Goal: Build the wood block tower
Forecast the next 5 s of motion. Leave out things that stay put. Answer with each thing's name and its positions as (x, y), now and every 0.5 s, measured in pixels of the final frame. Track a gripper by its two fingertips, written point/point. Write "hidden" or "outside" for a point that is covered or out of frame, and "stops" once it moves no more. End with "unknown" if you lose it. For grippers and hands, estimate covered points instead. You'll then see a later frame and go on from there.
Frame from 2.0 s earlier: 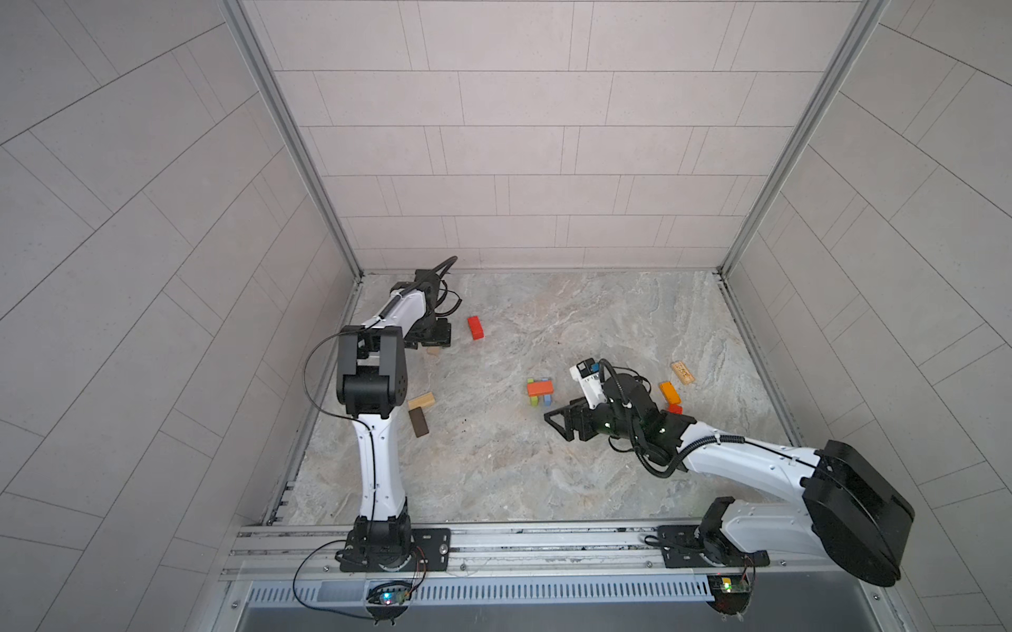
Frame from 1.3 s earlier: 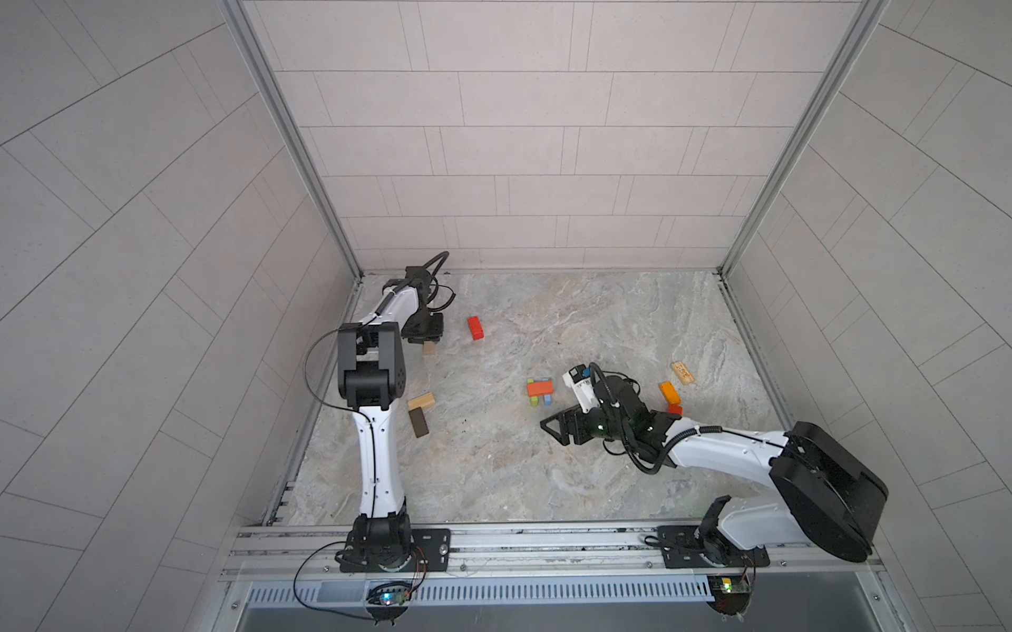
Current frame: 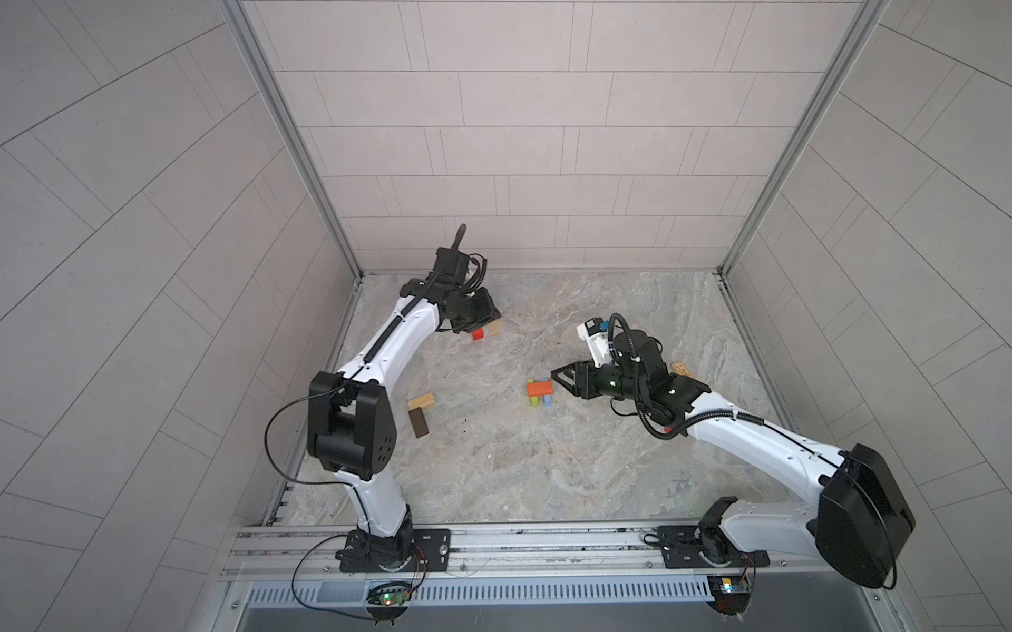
plain wood block: (492, 324) (530, 349) (547, 353) (551, 353) (555, 354) (568, 357) (566, 375) (554, 380) hidden hidden hidden
left gripper: (487, 322)/(500, 316) (525, 346)/(538, 339) (543, 352)/(555, 345) (548, 351)/(560, 343) (550, 352)/(561, 344) (537, 339)/(551, 355) (511, 363)/(519, 388) (493, 389)/(501, 414) (481, 398)/(488, 418) stops
right gripper: (550, 371)/(574, 393) (549, 368)/(571, 388) (549, 364)/(570, 381) (553, 360)/(570, 375) (555, 360)/(569, 372) (567, 365)/(577, 374) (563, 383)/(574, 394) (551, 390)/(558, 405) (533, 393)/(542, 402) stops

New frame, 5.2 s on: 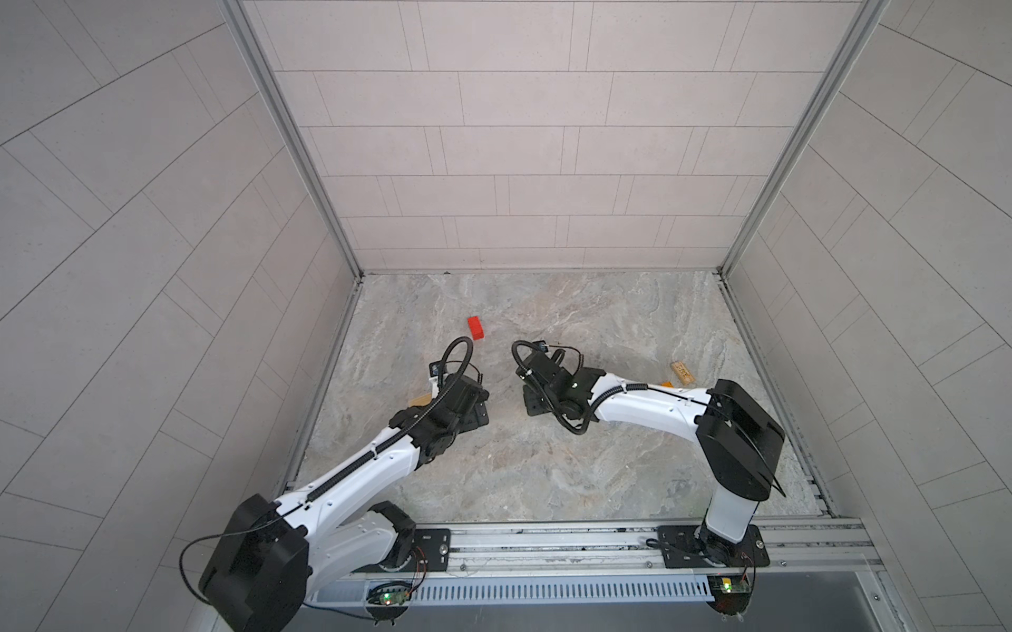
left gripper: (481, 403)/(487, 423) (483, 403)/(489, 423) (484, 403)/(490, 423) (483, 403)/(489, 423) (489, 388)/(494, 410) (502, 365)/(507, 389) (519, 363)/(522, 389) stops
right gripper: (525, 392)/(538, 397) (525, 392)/(538, 397) (524, 392)/(538, 397) (523, 391)/(542, 397) (551, 375)/(565, 388) (606, 353)/(615, 374) (668, 355)/(687, 369) (671, 357)/(692, 374) (661, 359)/(684, 375) stops

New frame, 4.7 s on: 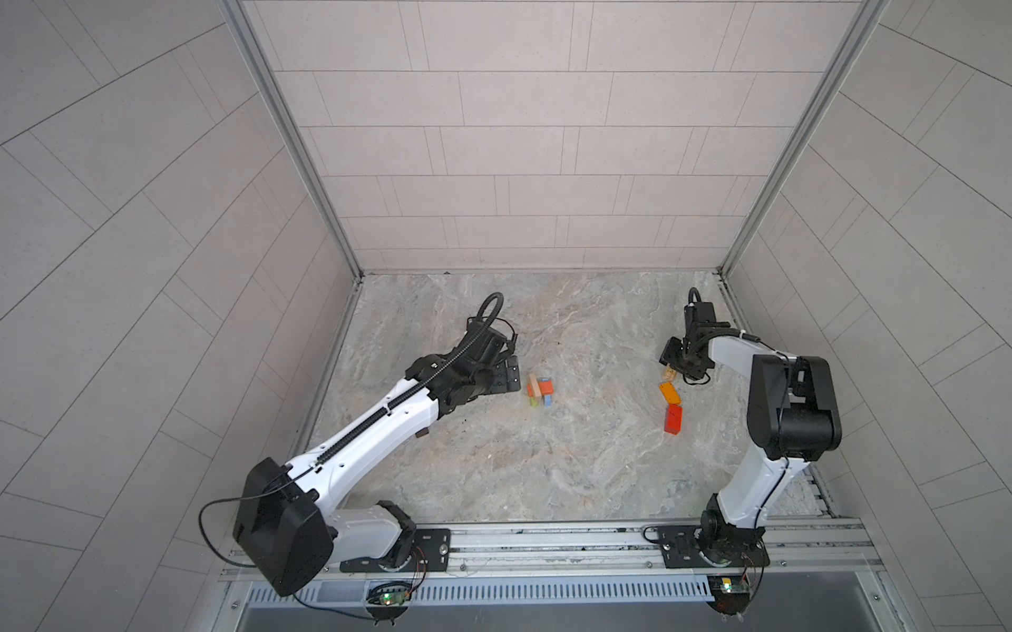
tan wood block: (670, 371) (670, 371) (660, 364) (640, 351) (607, 357) (600, 362) (596, 360) (595, 360) (593, 360) hidden hidden
left gripper: (516, 362)/(519, 389) (516, 362)/(519, 389) (521, 361)/(522, 387) (530, 359)/(527, 384) (568, 368)/(563, 393) (584, 361)/(579, 383) (595, 357)/(591, 378) (598, 357)/(591, 376) (594, 357)/(590, 375) (585, 364)/(584, 383) (567, 380)/(577, 386)
right gripper: (661, 360)/(680, 373) (663, 360)/(678, 371) (654, 353)/(667, 364) (634, 340)/(647, 349) (601, 343)/(613, 352) (593, 347)/(606, 357) (590, 345)/(603, 356) (590, 344)/(602, 355) (589, 346)/(604, 358) (592, 350)/(610, 364) (600, 360)/(619, 375)

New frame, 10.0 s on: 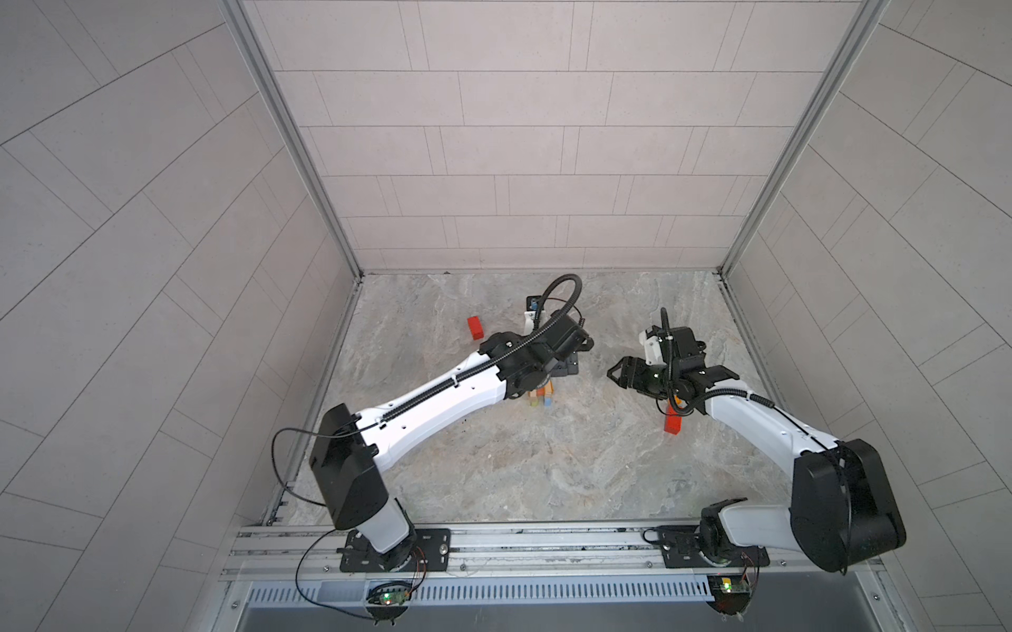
left gripper: (552, 376)/(577, 373) (512, 406)/(533, 404) (485, 420)/(506, 417) (482, 422)/(503, 417) (482, 420)/(503, 416) (479, 423)/(500, 419) (479, 423)/(500, 419) (478, 423)/(499, 419) (475, 423)/(496, 419) (468, 430)/(488, 425) (463, 435)/(483, 429)
right gripper: (607, 373)/(625, 387) (644, 373)/(658, 387) (653, 387)/(670, 400) (648, 382)/(670, 397) (642, 371)/(664, 387) (637, 376)/(660, 386) (643, 385)/(661, 389) (633, 381)/(650, 384) (608, 377)/(626, 379) (570, 380)/(587, 382) (541, 387)/(559, 387)

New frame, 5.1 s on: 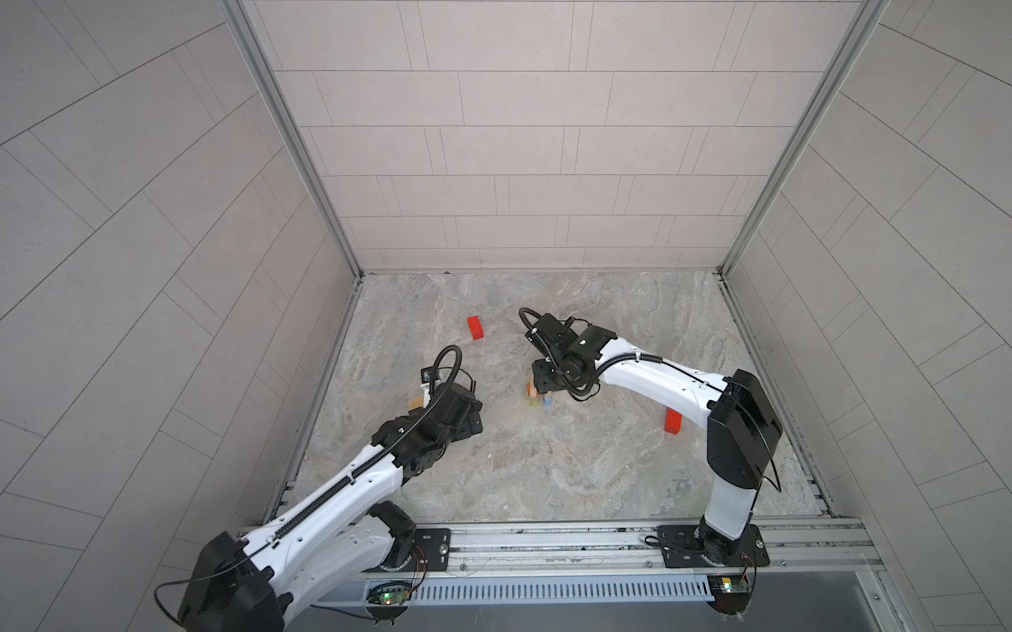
left gripper: (462, 436)/(482, 430) (462, 436)/(482, 430) (462, 434)/(482, 428) (461, 434)/(481, 428) (459, 434)/(479, 428) (456, 412)/(478, 403) (472, 369)/(495, 363) (477, 341)/(503, 335) (467, 333)/(495, 325) stops
right gripper: (536, 389)/(553, 389) (528, 386)/(546, 386) (527, 389)/(546, 387) (525, 390)/(547, 388) (524, 392)/(550, 389) (528, 379)/(553, 378) (556, 364)/(573, 385) (582, 371)/(598, 392) stops

